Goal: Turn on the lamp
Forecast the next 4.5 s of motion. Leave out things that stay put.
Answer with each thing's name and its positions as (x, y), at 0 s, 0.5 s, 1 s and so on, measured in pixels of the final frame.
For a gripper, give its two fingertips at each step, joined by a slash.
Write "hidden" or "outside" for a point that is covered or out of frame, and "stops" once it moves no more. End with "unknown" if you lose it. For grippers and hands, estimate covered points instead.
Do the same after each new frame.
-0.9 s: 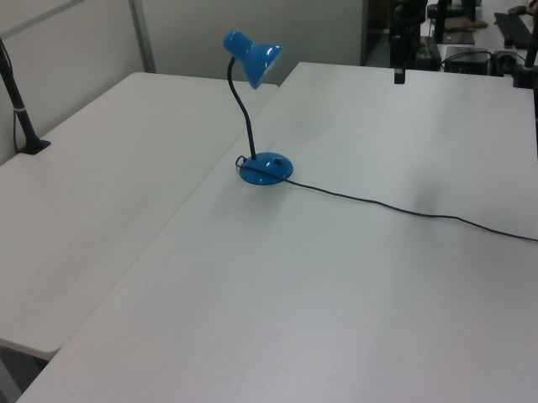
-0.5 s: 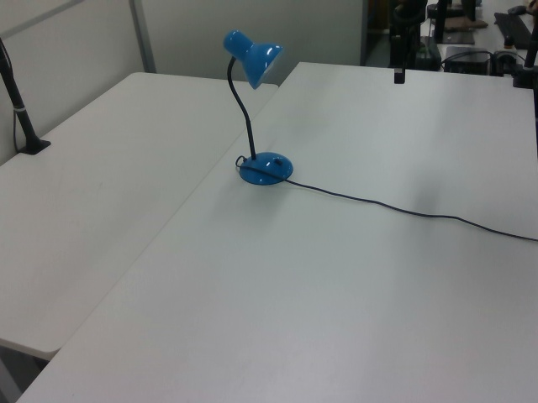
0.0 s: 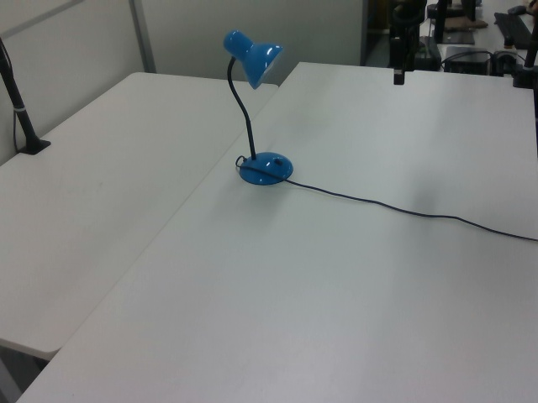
gripper: (409, 72)/(399, 84) (367, 96)/(366, 97) (330, 120)/(330, 120) (300, 137)/(300, 137) (278, 152)/(278, 152) (275, 156)/(275, 156) (274, 159)/(273, 159) (269, 158)/(269, 158) (304, 138)/(303, 138) (383, 94)/(377, 102)

